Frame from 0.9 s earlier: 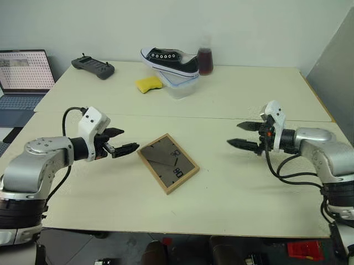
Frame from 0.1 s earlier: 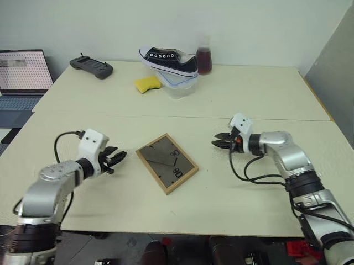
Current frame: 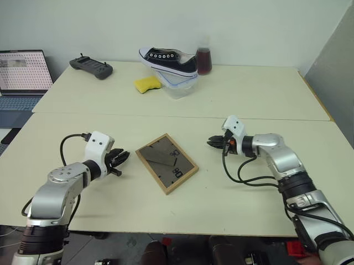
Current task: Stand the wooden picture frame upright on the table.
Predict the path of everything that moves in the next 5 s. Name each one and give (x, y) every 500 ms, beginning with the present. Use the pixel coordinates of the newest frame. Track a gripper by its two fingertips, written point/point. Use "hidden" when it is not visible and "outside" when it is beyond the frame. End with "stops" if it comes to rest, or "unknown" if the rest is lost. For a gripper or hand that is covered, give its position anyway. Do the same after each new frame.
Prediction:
wooden picture frame: (168, 163) (174, 163) (181, 163) (184, 163) (184, 163) (179, 161) (178, 156) (184, 138) (183, 132) (184, 137) (189, 141)
left gripper: (124, 150)/(130, 153) (139, 153)/(143, 155) (154, 156)/(156, 158) (160, 163)/(161, 162) (164, 183)/(167, 182) (173, 177)/(177, 175) (177, 175)/(181, 172) (183, 162)/(188, 160) (183, 157)/(188, 155) (182, 161)/(187, 159) (184, 163)/(191, 160)
right gripper: (209, 139)/(207, 142) (212, 146)/(211, 149) (215, 153)/(214, 155) (217, 153)/(217, 155) (203, 161)/(202, 163) (198, 163)/(198, 164) (209, 148)/(208, 151) (200, 119)/(192, 132) (193, 116)/(178, 136) (212, 119)/(201, 144) (215, 113)/(209, 138)

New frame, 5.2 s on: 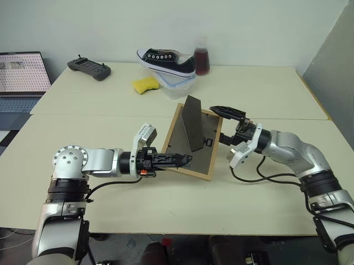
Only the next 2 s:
wooden picture frame: (192, 141) (192, 138) (199, 138) (195, 124) (194, 130)
left gripper: (185, 163)/(193, 158) (186, 160)/(193, 155) (173, 145)/(179, 137) (158, 141)/(166, 143) (150, 137)/(166, 147)
right gripper: (209, 108)/(205, 133) (202, 122)/(203, 134) (211, 124)/(211, 137) (202, 124)/(201, 137) (202, 140)/(196, 152)

